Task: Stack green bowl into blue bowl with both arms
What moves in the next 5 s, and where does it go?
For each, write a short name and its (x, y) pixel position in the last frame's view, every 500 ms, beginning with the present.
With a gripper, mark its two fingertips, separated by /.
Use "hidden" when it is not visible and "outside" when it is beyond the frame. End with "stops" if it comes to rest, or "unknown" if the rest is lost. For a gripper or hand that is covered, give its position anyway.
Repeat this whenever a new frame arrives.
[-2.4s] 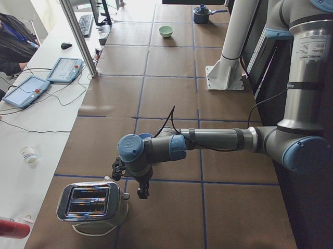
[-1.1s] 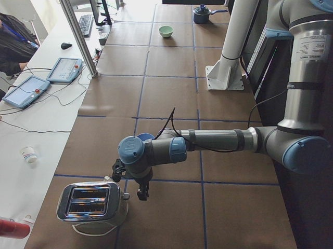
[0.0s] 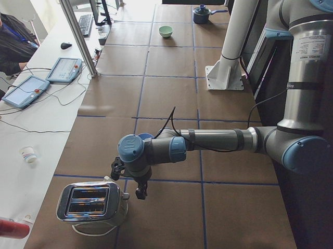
green bowl: (166, 32) (166, 32) (166, 32) (166, 32) (166, 32) (163, 33) (158, 34) (152, 36) stops
robot's left gripper: (146, 195)/(149, 175) (145, 194)/(149, 174) (145, 194)/(149, 174) (145, 194)/(149, 174) (144, 194)/(148, 174) (144, 194)/(148, 174) (144, 194)/(148, 174) (142, 190)/(147, 170) (140, 171)/(143, 153) (141, 168)/(143, 152) (144, 161)/(145, 147)
robot's right gripper: outside (164, 5)/(163, 2) (165, 19)/(166, 16) (167, 30)/(168, 27) (167, 31)/(168, 28) (167, 29)/(167, 29) (160, 29)/(160, 29) (155, 35)/(155, 35) stops

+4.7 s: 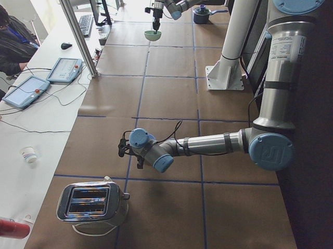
blue bowl: (145, 141) (142, 131) (139, 121) (140, 100) (148, 77) (159, 74) (163, 73) stops
robot's left gripper: (142, 164)/(144, 149) (146, 159)/(147, 148) (143, 147)/(143, 146) (139, 113)/(139, 112) (151, 84)/(150, 84) (164, 78)/(164, 77) (166, 78)/(166, 75) (168, 78)/(165, 68) (165, 79)/(164, 69) (162, 81)/(161, 70) (163, 83)/(161, 72)
robot's right gripper: (155, 35)/(155, 35) (155, 35)/(155, 35) (155, 35)/(155, 35) (155, 35)/(155, 35) (155, 35)/(155, 35) (155, 36)/(156, 36) (155, 36)/(156, 36) (157, 40)/(157, 40) (162, 50)/(162, 50) (163, 57)/(163, 57) (165, 60)/(165, 60)

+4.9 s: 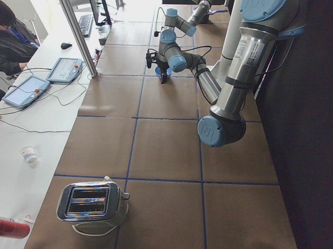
robot's left gripper: (163, 83)/(161, 72) (162, 84)/(160, 73) (162, 86)/(160, 75) (159, 93)/(158, 81) (149, 115)/(151, 104) (137, 151)/(142, 136) (144, 181)/(149, 163) (154, 191)/(157, 172) stops
robot's right gripper: (164, 60)/(165, 60) (166, 61)/(166, 61) (163, 59)/(165, 58) (157, 51)/(159, 48) (155, 40)/(155, 34) (155, 21)/(153, 15) (160, 10)/(158, 5) (162, 10)/(161, 5) (164, 6)/(164, 2) (165, 3)/outside (165, 1)/outside

